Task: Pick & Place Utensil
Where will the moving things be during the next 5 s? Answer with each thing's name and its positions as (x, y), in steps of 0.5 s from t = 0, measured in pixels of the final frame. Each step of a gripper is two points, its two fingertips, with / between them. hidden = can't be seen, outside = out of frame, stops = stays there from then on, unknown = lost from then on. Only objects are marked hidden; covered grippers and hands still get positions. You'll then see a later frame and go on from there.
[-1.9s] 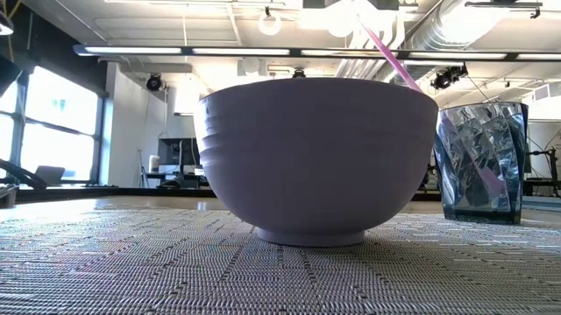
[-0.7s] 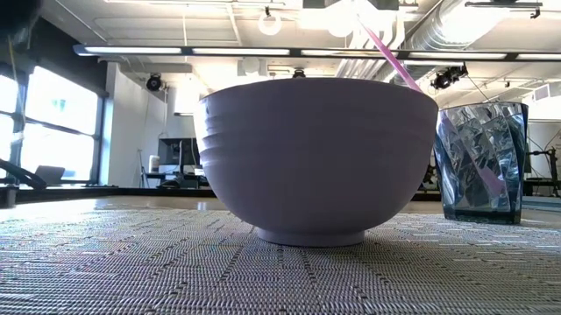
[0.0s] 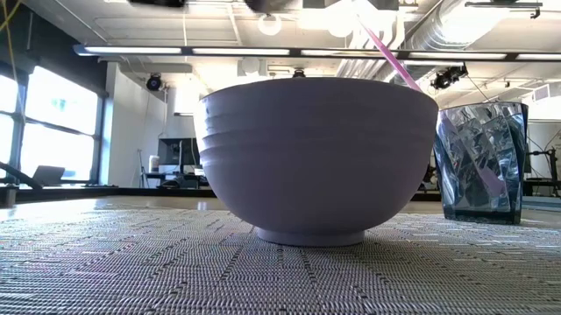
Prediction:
red-handled utensil: hidden (202, 59) (221, 101) (219, 109) (217, 116) (217, 121) stops
robot's left gripper: (199, 2)/outside (229, 80)/(230, 73) (249, 108)/(250, 103) (263, 108)/(267, 96) (257, 38)/(261, 20) outside outside outside outside outside outside
robot's right gripper: outside outside outside outside outside outside/(545, 17) outside outside stops

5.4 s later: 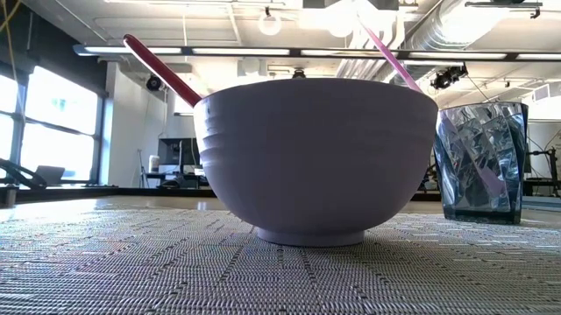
yellow-handled utensil: hidden hidden hidden hidden hidden hidden hidden hidden (396, 60) (418, 102) (426, 104)
robot's left gripper: outside outside outside outside outside outside outside outside (376, 74)/(375, 72) (383, 122)/(383, 122) (354, 105)/(354, 105)
robot's right gripper: outside outside outside outside outside outside outside outside outside/(511, 5) outside/(507, 5) outside/(507, 4)

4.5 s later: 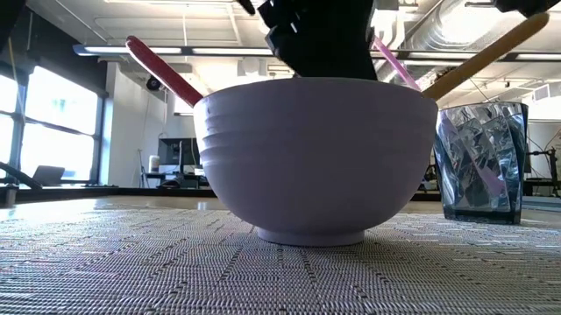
robot's left gripper: (383, 122)/(383, 122) (354, 105)/(354, 105) outside (240, 21)/(237, 20) (210, 46)/(208, 45) (191, 44)/(194, 42) (188, 50)/(188, 47) (163, 37)/(161, 31) (130, 28)/(124, 19) (127, 59)/(119, 52) (131, 85)/(124, 80)
robot's right gripper: outside/(507, 5) outside/(507, 4) outside/(500, 3) (473, 6)/(452, 22) outside outside outside outside (473, 1)/(473, 1) (464, 32)/(463, 32) (461, 72)/(461, 73)

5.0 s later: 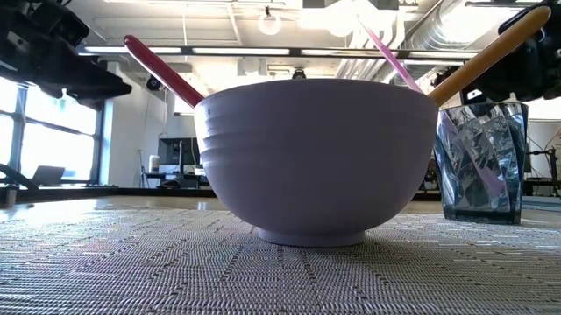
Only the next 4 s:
robot's left gripper: (131, 85)/(124, 80) (132, 85)/(124, 80) (131, 86)/(124, 81) (131, 87)/(124, 81) (110, 61)/(94, 52) (95, 49)/(73, 40) (98, 41)/(76, 32) (99, 48)/(78, 39) (100, 49)/(79, 40)

